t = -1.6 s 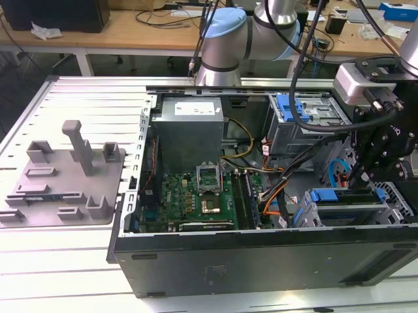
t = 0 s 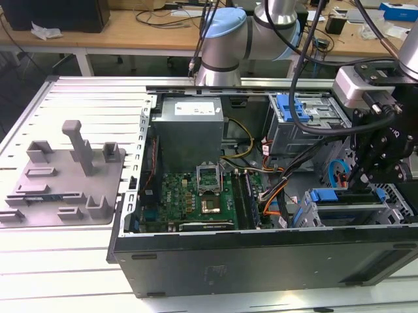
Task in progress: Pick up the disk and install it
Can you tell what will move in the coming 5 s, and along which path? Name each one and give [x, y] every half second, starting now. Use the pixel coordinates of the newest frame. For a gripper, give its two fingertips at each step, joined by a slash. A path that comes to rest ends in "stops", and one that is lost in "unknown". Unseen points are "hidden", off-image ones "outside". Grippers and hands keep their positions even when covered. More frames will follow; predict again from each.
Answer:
gripper: [356, 180]/[358, 183] [355, 180]/[357, 184] [354, 181]/[356, 185] [354, 182]/[356, 186] [353, 183]/[355, 186] [353, 183]/[355, 186] [353, 183]/[354, 186] [352, 183]/[354, 187] [352, 184]/[353, 187] [350, 180]/[356, 190] [352, 164]/[367, 190]

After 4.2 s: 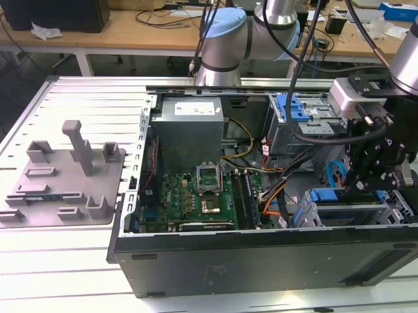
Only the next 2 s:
gripper: [351, 184]/[353, 188] [350, 175]/[359, 191] [355, 159]/[371, 186] [360, 157]/[370, 173] [364, 161]/[366, 163]

